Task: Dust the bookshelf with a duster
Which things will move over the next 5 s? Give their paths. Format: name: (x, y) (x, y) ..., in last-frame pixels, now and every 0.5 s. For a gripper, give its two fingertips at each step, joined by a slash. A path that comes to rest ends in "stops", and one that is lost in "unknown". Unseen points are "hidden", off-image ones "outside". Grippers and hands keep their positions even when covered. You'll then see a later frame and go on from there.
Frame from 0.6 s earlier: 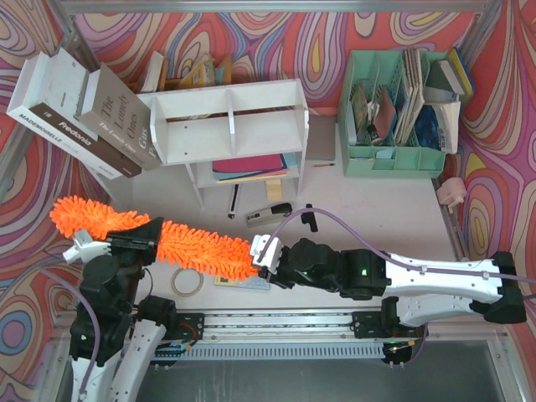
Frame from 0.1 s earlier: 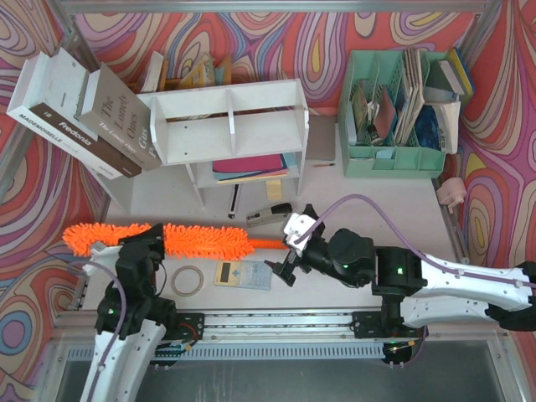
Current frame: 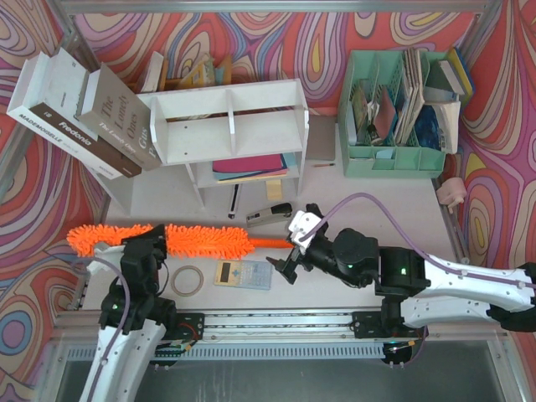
orange fluffy duster: (187, 241) (194, 237) (202, 234) (210, 238) stops
robot's left gripper: (162, 230)/(162, 224) (174, 222)/(174, 217) (181, 225)/(181, 220) (176, 238)/(177, 211) (154, 219)/(167, 196) (161, 209)/(190, 199) (145, 216)/(173, 204) (148, 215)/(176, 207) (151, 211)/(177, 203) stops
robot's right gripper: (268, 255)/(287, 222) (277, 233)/(307, 212) (283, 225)/(315, 209) (291, 218)/(325, 206) (308, 189)/(344, 186) (325, 170)/(357, 175) (342, 178)/(372, 184) (345, 176)/(376, 181) (353, 181)/(382, 187) (354, 190)/(382, 195) (351, 200)/(378, 201)

